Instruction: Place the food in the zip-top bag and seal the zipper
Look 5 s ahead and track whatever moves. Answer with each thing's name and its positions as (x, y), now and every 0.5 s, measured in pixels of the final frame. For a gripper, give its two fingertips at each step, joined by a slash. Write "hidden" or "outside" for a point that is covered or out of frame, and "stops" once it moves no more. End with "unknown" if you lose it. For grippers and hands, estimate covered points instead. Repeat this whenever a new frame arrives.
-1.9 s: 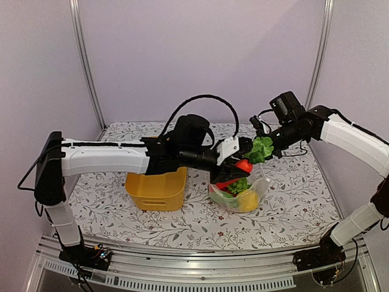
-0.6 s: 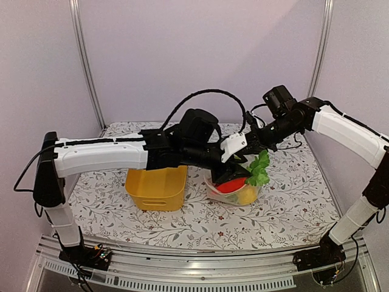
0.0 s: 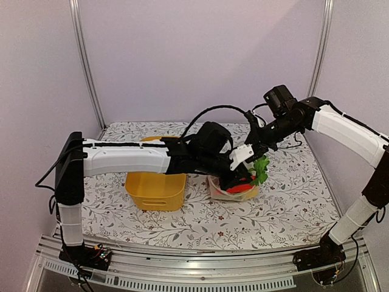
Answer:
clear zip-top bag: (234, 178) (239, 177) (243, 176) (240, 180) (241, 176) (239, 180) (235, 187) (236, 187) (236, 187) (234, 188) (232, 189)
toy carrot with green leaves: (245, 181) (241, 177) (236, 175) (232, 176) (235, 175) (242, 177) (246, 179) (246, 178) (246, 179) (245, 180) (243, 183)
yellow lemon: (248, 191) (251, 188) (253, 186) (247, 191) (247, 193) (241, 201) (239, 208) (243, 207) (243, 207) (244, 206) (245, 205)
green grape bunch: hidden hidden (243, 166) (241, 166) (238, 164) (239, 165) hidden (232, 174) (232, 174) (233, 175) (234, 178)
green apple: hidden hidden (263, 177) (259, 186) (258, 187) (252, 199) (248, 210) (250, 209) (250, 209) (250, 209) hidden
dark red pepper: (218, 189) (225, 177) (231, 167) (228, 171) (229, 170) hidden hidden hidden hidden hidden (212, 194)
robot's left gripper: (249, 176)/(250, 180) (242, 181)/(243, 182) (230, 156)/(235, 164) (227, 181)/(229, 195) (225, 191)/(225, 196) (229, 179)/(229, 179) (232, 190)/(232, 190) (232, 191)/(232, 191) (232, 193)/(232, 193) (229, 170)/(238, 189) (234, 164)/(239, 177)
robot's right gripper: (241, 152)/(241, 152) (242, 150)/(242, 150) (241, 151)/(241, 151) (240, 152)/(241, 152) (241, 154)/(241, 154) (240, 154)/(246, 156) (242, 163)/(245, 164) (245, 151)/(253, 153) (244, 163)/(249, 163) (242, 159)/(242, 159) (242, 160)/(242, 160)

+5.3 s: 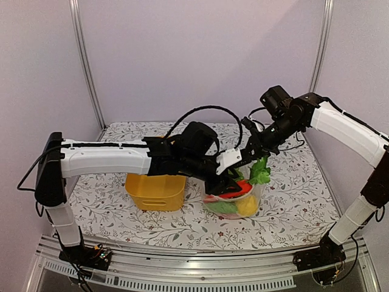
clear zip-top bag: (232, 189) (233, 186) (233, 186) (233, 185) (234, 184) (242, 169) (243, 164) (241, 171) (250, 177) (244, 175) (244, 173)
toy carrot with green leaves: (243, 184) (245, 184) (245, 181) (242, 170) (239, 134) (225, 117) (218, 118) (223, 131) (238, 148) (237, 143) (236, 154)
yellow lemon: (246, 204) (249, 200) (248, 199) (246, 199) (246, 198) (252, 185) (251, 183) (246, 190) stops
green grape bunch: (234, 178) hidden hidden (236, 184) (234, 180) (243, 163) (245, 159) (242, 167) (242, 175) (240, 175) (241, 170)
green bumpy cucumber: (222, 206) (225, 204) (226, 203) (225, 203) (225, 202) (234, 181) (235, 173) (231, 179) (235, 185) (232, 183) (231, 185)
green apple: hidden hidden hidden hidden hidden (271, 176) (267, 182) (262, 191) (267, 195) (263, 196) (262, 194)
red apple: (228, 210) hidden hidden hidden hidden hidden hidden hidden hidden (239, 193) hidden
dark red pepper: (212, 195) (217, 192) (218, 191) (218, 189) (218, 187) (234, 168) (240, 163) (236, 168) hidden hidden hidden
robot's left gripper: (238, 178)/(240, 190) (249, 176)/(251, 188) (251, 183)/(254, 192) (245, 164)/(249, 172) (237, 119)/(245, 122) (230, 114)/(238, 114) (205, 117)/(212, 114) (217, 127)/(222, 125) (232, 142)/(236, 139) (232, 134)/(235, 129) (235, 154)/(239, 149)
robot's right gripper: (242, 160)/(242, 160) (241, 159)/(241, 159) (241, 158)/(241, 158) (242, 158)/(242, 158) (242, 156)/(242, 156) (253, 137)/(253, 137) (252, 149)/(252, 149) (249, 144)/(249, 144) (250, 145)/(250, 145) (251, 142)/(251, 142) (249, 145)/(249, 145)

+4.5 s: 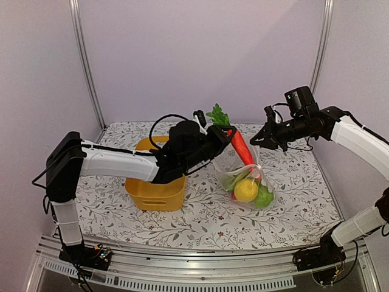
toy carrot with green leaves: (237, 142) (236, 153) (235, 164) (234, 171) (234, 171) (234, 171) (235, 174) (236, 177) (238, 175) (239, 174) (237, 177)
yellow lemon: (246, 190) (246, 191) (247, 192) (246, 192) (245, 191) (243, 192) (244, 196) stops
green grape bunch: (239, 176) (241, 171) (243, 166) (244, 162) (244, 162) (244, 162) (243, 168) (243, 173) (247, 169) stops
robot's left gripper: (231, 135)/(235, 130) (235, 153)/(239, 148) (220, 139)/(242, 127) (199, 163)/(215, 160) (209, 169)/(218, 166) (219, 147)/(219, 147) (218, 151)/(226, 150) (215, 148)/(223, 146) (197, 161)/(210, 161) (214, 176)/(220, 175) (232, 145)/(233, 145)
robot's right gripper: (251, 142)/(252, 142) (249, 145)/(250, 145) (252, 138)/(252, 138) (251, 146)/(251, 146) (250, 145)/(250, 145) (255, 145)/(256, 145) (258, 153)/(260, 153) (252, 147)/(253, 148) (256, 149)/(256, 149) stops

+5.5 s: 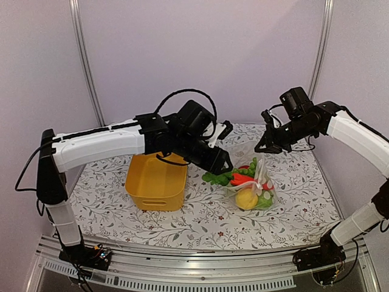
clear zip-top bag: (248, 176) (249, 177) (249, 178) (251, 179) (253, 181) (240, 179) (242, 183) (243, 188) (240, 192) (232, 199) (226, 202)
toy carrot with green leaves: (238, 179) (238, 180) (238, 181) (243, 180) (249, 178) (247, 173) (248, 175) (246, 180) (246, 181) (231, 184) (223, 187)
yellow lemon: (246, 199) (246, 200) (247, 200) (246, 198) (246, 195) (238, 199) (240, 204) (239, 211) (244, 205) (243, 198) (239, 197)
green grape bunch: (247, 170) (246, 171) (246, 171) hidden hidden (230, 178) (231, 184) (230, 186) hidden hidden (210, 201)
green bumpy cucumber: (233, 189) (233, 190) (233, 190) hidden hidden (221, 187) (225, 192) hidden hidden (218, 206) (220, 206)
green apple: (263, 200) (263, 199) (263, 199) (263, 200) (264, 201) (252, 204) (257, 207) (255, 210) (253, 214) (255, 214) (255, 211)
red apple: hidden hidden hidden hidden hidden (232, 192) hidden hidden (230, 209) (234, 216) (236, 218)
dark red pepper: (244, 170) (243, 171) (243, 171) hidden hidden (230, 172) hidden hidden hidden (219, 228) (218, 229)
robot's left gripper: (220, 164)/(231, 169) (231, 170)/(235, 173) (222, 181)/(227, 185) (238, 166)/(238, 166) (235, 179)/(235, 179) (224, 131)/(240, 143) (217, 176)/(221, 197) (230, 196)/(229, 216) (226, 206)/(226, 206) (239, 171)/(239, 171) (228, 182)/(228, 183)
robot's right gripper: (256, 150)/(256, 150) (255, 150)/(255, 150) (254, 151)/(254, 151) (251, 153)/(251, 153) (252, 153)/(252, 153) (253, 152)/(253, 152) (248, 155)/(249, 155) (246, 160)/(246, 161) (243, 162)/(244, 162) (235, 146)/(240, 150) (240, 166)/(247, 168)

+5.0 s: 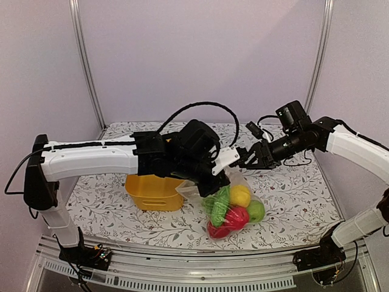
clear zip-top bag: (226, 203) (224, 202) (223, 202) (224, 202) (225, 200) (222, 197) (222, 197) (222, 197) (222, 191) (221, 186) (220, 186)
toy carrot with green leaves: (223, 187) (221, 187) (220, 187) (219, 187) (218, 186) (217, 186) (217, 186) (217, 186) (224, 178) (229, 171) (225, 172)
yellow lemon: (239, 196) (238, 195) (236, 194) (235, 193) (233, 191) (232, 189) (232, 189) (232, 189) (232, 192) (232, 194) (229, 194)
green grape bunch: (210, 201) (209, 202) (207, 203) (206, 202) (205, 200) (202, 192) (202, 192) (202, 192) (209, 187) (214, 182) (210, 184)
green bumpy cucumber: (220, 206) (219, 205) (217, 204) (216, 203) (216, 201) (214, 197) (214, 197) (214, 197) (212, 198) (209, 199) (208, 200)
green apple: (255, 211) (254, 210) (253, 209) (252, 208) (252, 208) (251, 209) (251, 209) (251, 209) (243, 210) (235, 210) (234, 210)
red apple: (236, 218) (236, 217) (235, 216) (234, 215) (235, 212) (235, 210) (235, 210) (236, 210) (224, 209) (213, 209) (212, 210)
dark red pepper: (218, 229) (218, 228) (218, 228) (218, 228) (220, 228) (222, 227) (222, 227) (222, 227) (212, 214) (200, 201) (198, 202)
robot's left gripper: (228, 182)/(228, 184) (219, 188)/(220, 189) (218, 183)/(219, 185) (212, 186)/(213, 188) (204, 183)/(208, 190) (172, 156)/(183, 159) (177, 176)/(187, 175) (184, 182)/(188, 182) (197, 161)/(197, 161) (206, 158)/(206, 158) (200, 151)/(200, 151)
robot's right gripper: (240, 165)/(246, 167) (224, 162)/(229, 163) (218, 170)/(220, 169) (218, 169)/(218, 169) (225, 154)/(225, 154) (226, 151)/(227, 150) (222, 147)/(226, 147) (225, 152)/(229, 152) (227, 155)/(232, 155) (237, 140)/(242, 139) (231, 152)/(239, 151)

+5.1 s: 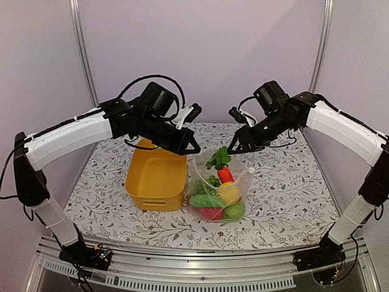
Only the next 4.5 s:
clear zip-top bag: (219, 186) (219, 185) (225, 183) (232, 183) (230, 184) (225, 183) (215, 180) stops
toy carrot with green leaves: (224, 172) (224, 172) (228, 171) (232, 170) (231, 170) (227, 170) (221, 167) (220, 166) stops
yellow lemon: (229, 193) (229, 193) (235, 191) (241, 188) (239, 189) (236, 192) (228, 192) stops
green grape bunch: (208, 184) (209, 184) (215, 183) (223, 184) (220, 184) (218, 183) (210, 178) (208, 176) stops
green bumpy cucumber: (207, 201) (208, 201) (216, 203) (225, 204) (221, 204) (217, 203) (207, 197) (204, 195) (206, 195) (207, 193)
green apple: (234, 210) (236, 207) (239, 204) hidden hidden hidden hidden hidden (238, 191) (238, 190)
red apple: (211, 210) (213, 209) (216, 209) hidden (226, 207) (222, 205) (215, 198) (213, 194) (214, 192) (215, 191)
dark red pepper: (197, 203) (196, 203) hidden (211, 200) hidden hidden hidden hidden hidden hidden
robot's left gripper: (200, 151)/(200, 151) (199, 151)/(199, 151) (207, 141)/(219, 148) (223, 147)/(235, 154) (216, 164)/(223, 168) (221, 169)/(221, 169) (210, 161)/(210, 161) (213, 163)/(213, 163) stops
robot's right gripper: (228, 153)/(237, 152) (237, 164)/(238, 163) (239, 156)/(239, 156) (237, 157)/(237, 157) (239, 155)/(239, 155) (240, 153)/(247, 153) (255, 171)/(260, 168) (244, 178)/(247, 171) (235, 177)/(238, 169) (231, 174)/(233, 169)

